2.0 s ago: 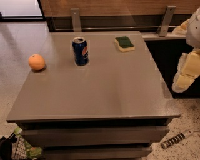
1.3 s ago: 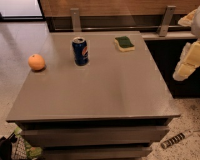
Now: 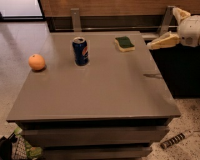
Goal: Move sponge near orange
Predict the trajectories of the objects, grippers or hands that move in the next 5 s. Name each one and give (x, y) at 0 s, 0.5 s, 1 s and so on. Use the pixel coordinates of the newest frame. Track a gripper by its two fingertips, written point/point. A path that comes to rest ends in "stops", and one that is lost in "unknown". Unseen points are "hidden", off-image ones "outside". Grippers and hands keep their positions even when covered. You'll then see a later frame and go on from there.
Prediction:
robot gripper: (148, 47)/(174, 10) (146, 44)/(169, 10) (141, 40)/(161, 12) (136, 40)/(155, 17) (131, 44)/(149, 24) (124, 49)/(142, 31) (119, 53)/(137, 38) (119, 52)/(133, 39) (118, 50)/(129, 41) stops

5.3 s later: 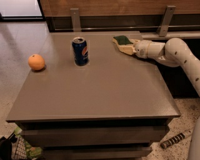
green and yellow sponge: (123, 43) (123, 43) (123, 43) (123, 43) (123, 43) (123, 43) (123, 43) (123, 43) (123, 42) (130, 36) (134, 32)
robot gripper: (119, 48)/(127, 41) (119, 48)/(127, 41) (119, 48)/(127, 41) (119, 48)/(127, 41) (119, 48)/(127, 41) (119, 48)/(127, 41) (119, 48)/(127, 41) (119, 48)/(128, 41) (120, 47)/(128, 40) (125, 42)/(134, 34) (130, 38)/(138, 30)

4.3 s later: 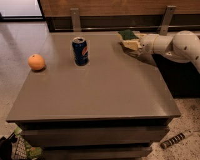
green and yellow sponge: (128, 37) (132, 33) (134, 34) (134, 37) (134, 40) (122, 50) (107, 62) (91, 70) (75, 72) (63, 73) (59, 75)
robot gripper: (124, 43)/(132, 36) (128, 40)/(137, 32) (130, 41)/(139, 32) (130, 44)/(139, 34) (131, 48)/(140, 37) (119, 60)/(128, 47) (104, 73)/(113, 58) (88, 82)/(97, 65) (72, 84)/(81, 67) (62, 85)/(69, 67) (59, 86)/(65, 68)

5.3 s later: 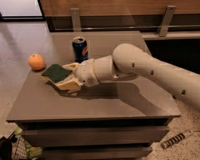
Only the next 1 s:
green and yellow sponge: (57, 75) (55, 77) (52, 80)
robot gripper: (57, 86)/(62, 68) (55, 88)/(60, 69) (53, 92)/(58, 72)

